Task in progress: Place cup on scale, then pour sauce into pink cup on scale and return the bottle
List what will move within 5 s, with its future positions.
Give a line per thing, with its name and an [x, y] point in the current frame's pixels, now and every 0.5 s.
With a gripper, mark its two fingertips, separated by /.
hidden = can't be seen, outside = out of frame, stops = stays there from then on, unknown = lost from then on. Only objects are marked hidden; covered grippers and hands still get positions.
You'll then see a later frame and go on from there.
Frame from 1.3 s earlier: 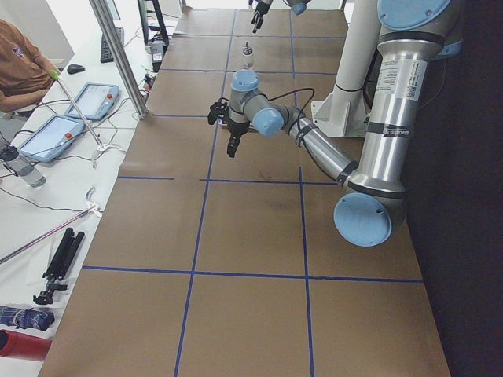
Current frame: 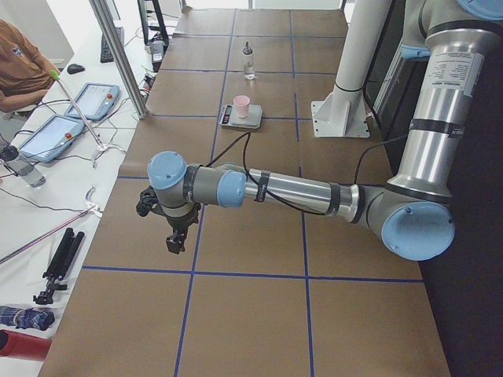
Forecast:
robot's left gripper: [183, 249]/[196, 224] [207, 260]/[216, 233] [221, 264]/[229, 237] [224, 264]/[232, 236] [221, 258]/[231, 231] [213, 255]/[225, 230] [206, 265]/[218, 240] [213, 277]/[223, 251] stops
robot's right gripper: outside [245, 3]/outside [249, 9]/[247, 4] [250, 11]/[247, 5] [250, 11]/[247, 5] [251, 11]/[248, 5] [251, 11]/[248, 5] [251, 11]/[249, 5] [253, 12]/[250, 6] [255, 12]/[253, 6] [257, 11]/[255, 6]

